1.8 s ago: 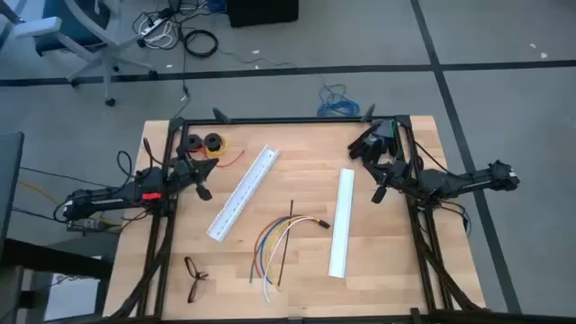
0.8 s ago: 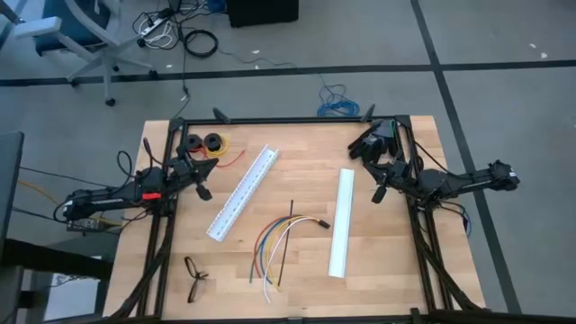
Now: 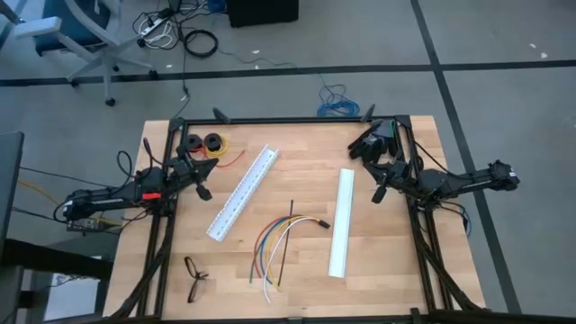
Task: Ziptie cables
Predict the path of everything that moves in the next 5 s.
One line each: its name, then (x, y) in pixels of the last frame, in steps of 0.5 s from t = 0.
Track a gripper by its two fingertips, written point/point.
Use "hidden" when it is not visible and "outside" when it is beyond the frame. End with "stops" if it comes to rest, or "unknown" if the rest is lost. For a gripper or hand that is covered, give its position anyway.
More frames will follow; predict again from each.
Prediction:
robot's right gripper: (363, 164)/(363, 164) (363, 164)/(363, 164) (363, 164)/(363, 164) (363, 164)/(363, 164) (364, 162)/(364, 162) (356, 170)/(356, 170) (323, 177)/(323, 177) (293, 184)/(294, 182) (290, 196)/(293, 192) (293, 204)/(296, 201) (287, 206)/(289, 204)

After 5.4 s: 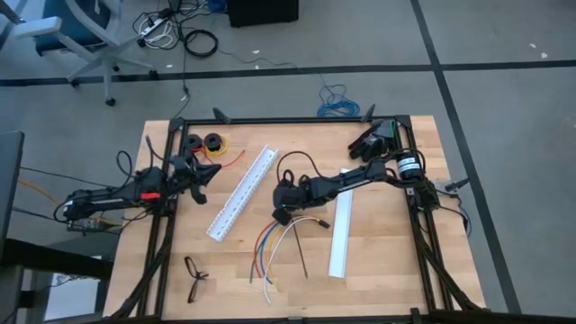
black zip tie: (297, 237) (297, 235) (297, 234) (297, 232) (293, 226) (297, 210) (303, 195) stops
robot's left gripper: (221, 167)/(222, 168) (227, 179)/(227, 180) (229, 181)/(229, 182) (230, 185)/(230, 186) (236, 187)/(236, 188) (252, 184)/(253, 185) (285, 183)/(286, 184) (293, 166)/(293, 167) (315, 165)/(315, 167) (315, 159)/(318, 163) (319, 167)/(320, 168)
robot's right gripper: (285, 200)/(285, 200) (281, 195)/(281, 195) (281, 199)/(284, 196) (285, 199)/(286, 199) (283, 191)/(283, 191) (301, 171)/(301, 171) (333, 162)/(333, 162) (344, 179)/(344, 179) (345, 181)/(345, 181) (346, 188)/(346, 188) (346, 192)/(346, 192)

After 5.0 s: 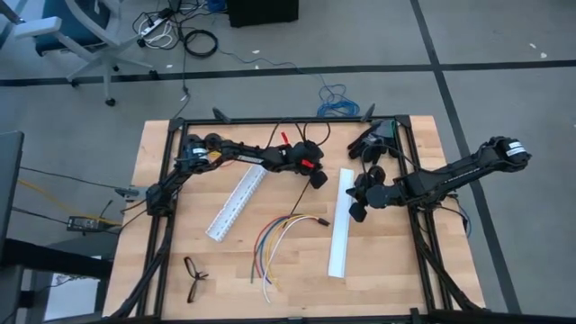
black zip tie: (301, 196) (301, 196) (301, 196) (299, 196) (295, 195) (293, 194) (278, 175) (280, 175) (287, 182) (294, 188) (302, 186)
robot's left gripper: (319, 167)/(320, 168) (320, 161)/(320, 161) (318, 160)/(319, 162) (316, 158)/(320, 163) (317, 166)/(317, 166) (323, 161)/(323, 161) (312, 143)/(312, 143) (282, 146)/(282, 146) (298, 137)/(298, 137) (308, 157)/(308, 157) (316, 153)/(316, 153)
robot's right gripper: (346, 192)/(346, 192) (346, 191)/(346, 191) (346, 191)/(346, 191) (346, 191)/(346, 191) (346, 191)/(346, 191) (346, 194)/(346, 194) (354, 201)/(354, 201) (341, 200)/(341, 200) (335, 187)/(335, 187) (332, 176)/(332, 175) (320, 172)/(322, 166)

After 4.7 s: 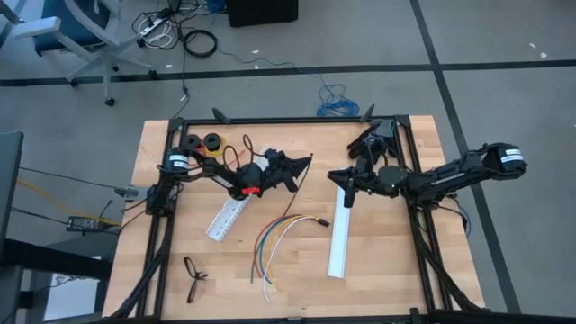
black zip tie: (298, 189) (304, 184) (304, 184) (304, 184) (296, 177) (296, 180) stops
robot's left gripper: (312, 158)/(312, 158) (317, 152)/(317, 152) (317, 151)/(317, 151) (317, 151)/(317, 151) (320, 160)/(320, 163) (317, 162)/(316, 165) (317, 162)/(317, 167) (319, 163)/(319, 168) (322, 164)/(321, 169) (322, 162)/(322, 167) (325, 164)/(325, 165)
robot's right gripper: (328, 175)/(329, 172) (314, 170)/(315, 164) (313, 166)/(314, 162) (313, 163)/(313, 163) (313, 165)/(313, 165) (313, 169)/(313, 169) stops

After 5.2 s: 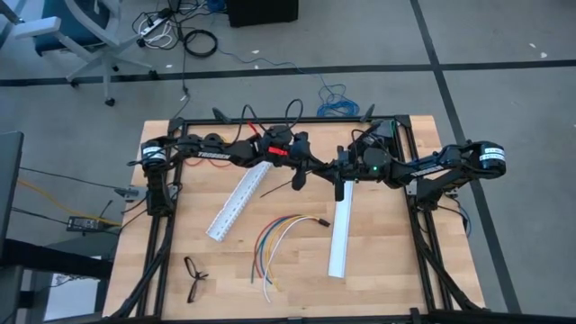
black zip tie: (292, 180) (292, 169) (273, 172) (269, 178) (288, 179) (293, 183) (296, 187) stops
robot's left gripper: (325, 164)/(325, 165) (320, 156)/(320, 156) (291, 144)/(291, 144) (273, 148)/(273, 148) (297, 143)/(297, 143) (301, 151)/(301, 151) (301, 153)/(301, 153) (309, 153)/(309, 153) (312, 156)/(312, 156) (315, 159)/(315, 159) (316, 163)/(316, 163)
robot's right gripper: (313, 172)/(313, 172) (313, 177)/(314, 174) (321, 188)/(321, 186) (328, 200)/(328, 200) (309, 185)/(309, 184) (303, 196)/(302, 194) (297, 213)/(295, 211) (287, 209)/(285, 207) (288, 209)/(286, 208) (289, 204)/(287, 204) (289, 199)/(289, 199)

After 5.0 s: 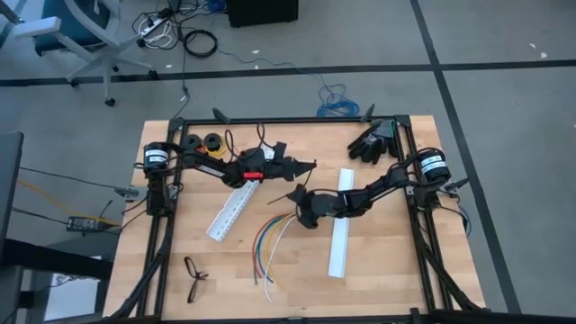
black zip tie: (300, 187) (292, 190) (288, 189) (288, 185) (287, 181) (287, 181) (289, 182) (293, 180) (294, 184) (294, 171) (289, 162)
robot's left gripper: (316, 163)/(316, 163) (313, 162)/(313, 162) (310, 162)/(310, 162) (308, 154)/(308, 154) (301, 142)/(301, 142) (301, 147)/(301, 147) (304, 148)/(304, 148) (308, 145)/(308, 145) (309, 149)/(309, 149) (299, 151)/(299, 151) (288, 142)/(288, 142)
robot's right gripper: (289, 199)/(289, 199) (296, 205)/(296, 205) (299, 194)/(299, 194) (299, 192)/(299, 192) (291, 192)/(290, 191) (287, 198)/(284, 195) (283, 201)/(280, 199) (282, 200)/(282, 200) (283, 208)/(283, 208) (289, 180)/(289, 180) (289, 173)/(289, 173)

